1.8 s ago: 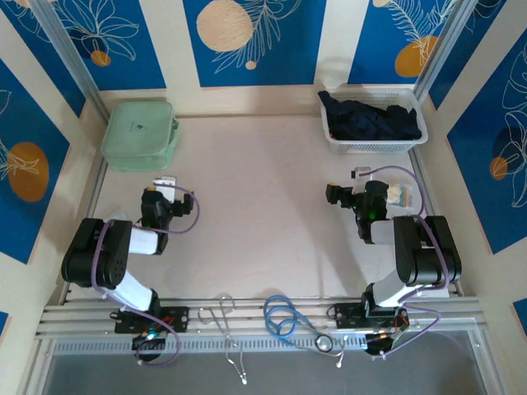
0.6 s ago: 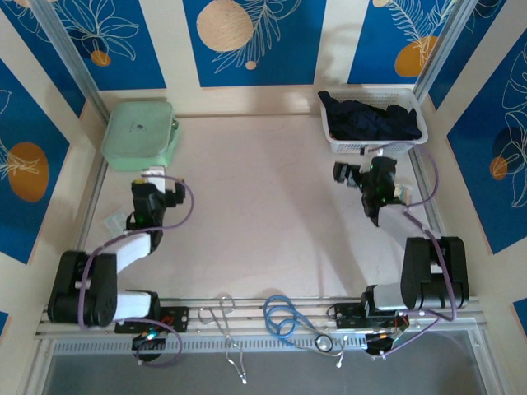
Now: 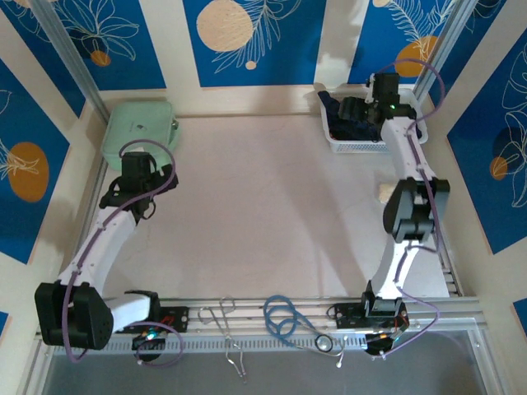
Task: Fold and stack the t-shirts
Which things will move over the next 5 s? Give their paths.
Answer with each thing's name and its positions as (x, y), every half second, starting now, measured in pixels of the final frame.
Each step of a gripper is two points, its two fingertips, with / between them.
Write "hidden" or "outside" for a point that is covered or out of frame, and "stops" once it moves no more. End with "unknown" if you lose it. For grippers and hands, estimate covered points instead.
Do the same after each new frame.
navy blue t-shirt: (371, 120) (371, 120) (370, 117) (334, 110) (287, 164) (266, 203) (267, 204) (267, 204) (267, 204) (262, 201) (253, 198)
robot's left gripper: (118, 177)/(152, 172) (129, 181)/(163, 178) (128, 181)/(162, 179) (126, 171)/(162, 170) (126, 169)/(162, 169) (167, 178)/(198, 186) (212, 193)/(234, 206) (215, 194)/(227, 203) (218, 185)/(219, 186) (203, 174)/(204, 175) (168, 159)/(168, 159)
robot's right gripper: (356, 110)/(384, 115) (358, 124)/(376, 127) (370, 115)/(371, 115) (360, 66)/(362, 66) (281, 146)/(282, 145) (273, 215)/(294, 210) (315, 190)/(338, 193) (328, 190)/(348, 196) (305, 181)/(323, 189) (284, 175)/(284, 175) (248, 121)/(249, 121)

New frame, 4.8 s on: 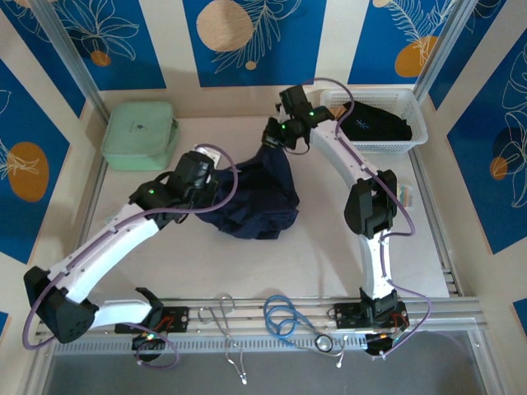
navy blue t-shirt: (254, 197) (253, 200) (251, 202) (266, 216) (266, 216) (266, 216) (266, 216) (266, 216) (268, 213) (276, 208) (275, 211)
robot's left gripper: (189, 167)/(189, 167) (144, 155)/(145, 155) (254, 188)/(254, 189) (317, 210)/(330, 231) (227, 170)/(255, 188) (191, 204)/(216, 208) (195, 200)/(218, 202) (185, 200)/(208, 201) (199, 201)/(200, 201) (156, 182)/(157, 182) (133, 199)/(134, 199)
robot's right gripper: (270, 140)/(271, 140) (220, 127)/(220, 127) (264, 115)/(264, 115) (295, 146)/(295, 146) (302, 163)/(323, 164) (306, 219)/(327, 223) (308, 236)/(321, 240) (318, 240)/(318, 240) (327, 238)/(327, 238) (366, 220)/(366, 220) (384, 216)/(384, 216)

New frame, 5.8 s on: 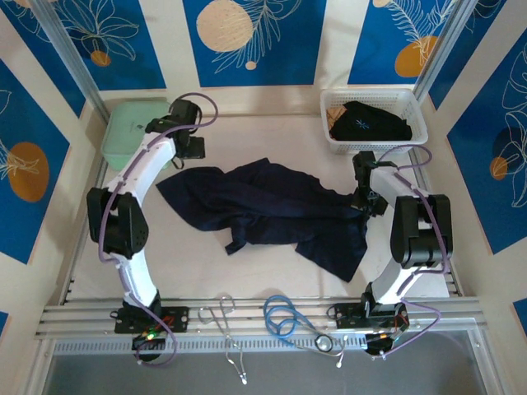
robot's left gripper: (153, 140)/(180, 147) (161, 193)/(187, 197) (202, 227)/(221, 228) (221, 236)/(229, 237) (219, 205)/(219, 205) (171, 205)/(172, 205) (177, 238)/(178, 238) (173, 220)/(199, 227) (158, 199)/(186, 201) (172, 204)/(194, 207) (174, 204)/(196, 206)
robot's right gripper: (379, 213)/(379, 213) (359, 197)/(376, 201) (353, 193)/(369, 198) (353, 193)/(369, 197) (336, 215)/(350, 220) (326, 232)/(338, 238) (333, 229)/(344, 236) (320, 185)/(336, 188) (286, 159)/(300, 157) (261, 161)/(275, 157) (267, 159)/(269, 158)

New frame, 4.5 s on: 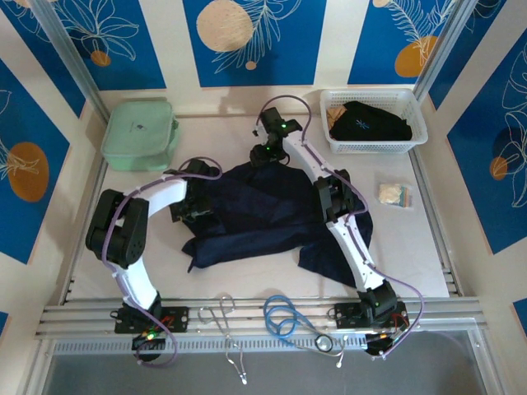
navy blue t-shirt: (269, 217) (269, 217) (275, 215) (273, 200) (272, 201) (268, 202) (265, 200) (264, 203) (270, 208) stops
robot's left gripper: (172, 204)/(194, 207) (174, 204)/(196, 206) (188, 201)/(188, 201) (182, 202)/(183, 202) (172, 188)/(172, 188) (168, 176)/(169, 176) (166, 171)/(166, 171) (160, 169)/(161, 170) (155, 174)/(175, 185) (166, 176)/(192, 188) (194, 218)/(209, 223)
robot's right gripper: (261, 161)/(275, 157) (267, 159)/(269, 158) (288, 142)/(288, 142) (293, 90)/(293, 90) (294, 114)/(311, 109) (314, 181)/(333, 181) (322, 245)/(332, 247) (327, 252)/(330, 253) (346, 257)/(353, 259) (338, 215)/(351, 220) (351, 200)/(354, 202)

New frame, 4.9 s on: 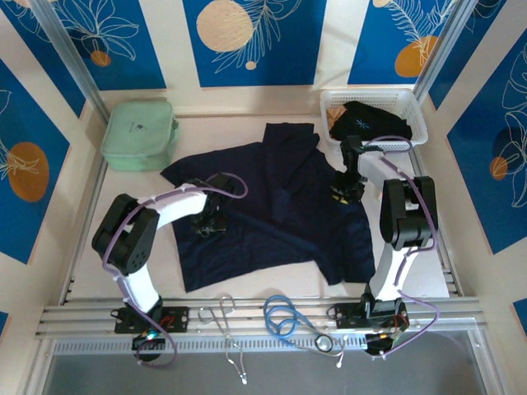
robot's left gripper: (194, 217)/(209, 222) (189, 224)/(205, 228) (188, 217)/(204, 222) (174, 208)/(191, 213) (159, 213)/(182, 220) (163, 220)/(186, 226) (172, 166)/(194, 172) (170, 155)/(171, 155) (168, 159)/(169, 159) (179, 153)/(179, 153) (166, 149)/(179, 151)
robot's right gripper: (346, 198)/(350, 199) (362, 212)/(363, 213) (368, 229)/(369, 230) (362, 229)/(363, 230) (348, 220)/(350, 221) (345, 240)/(347, 241) (337, 195)/(338, 195) (331, 198)/(332, 198) (328, 202)/(328, 202) (329, 207)/(330, 207) (332, 210)/(332, 210)

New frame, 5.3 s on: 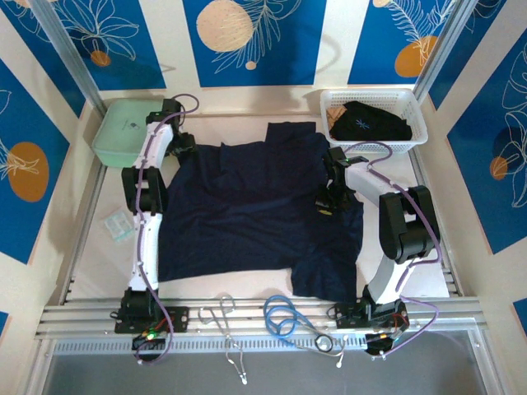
navy blue t-shirt: (265, 209) (265, 209) (263, 207) (262, 207) (262, 207) (262, 207) (263, 207) (263, 207) (263, 205) (264, 200) (264, 192)
robot's left gripper: (162, 146)/(180, 149) (175, 145)/(177, 145) (166, 140)/(167, 140) (158, 130)/(178, 137) (171, 115)/(199, 126) (171, 198)/(192, 204) (170, 200)/(191, 205) (169, 186)/(190, 191) (169, 231)/(184, 235) (171, 215)/(185, 220) (168, 203)/(181, 208)
robot's right gripper: (332, 210)/(332, 210) (329, 211)/(329, 211) (328, 213)/(329, 213) (325, 213)/(325, 213) (342, 197)/(342, 197) (350, 200)/(350, 201) (361, 208)/(361, 208) (344, 198)/(344, 198) (343, 248)/(343, 248) (341, 234)/(341, 234) (341, 222)/(341, 222)

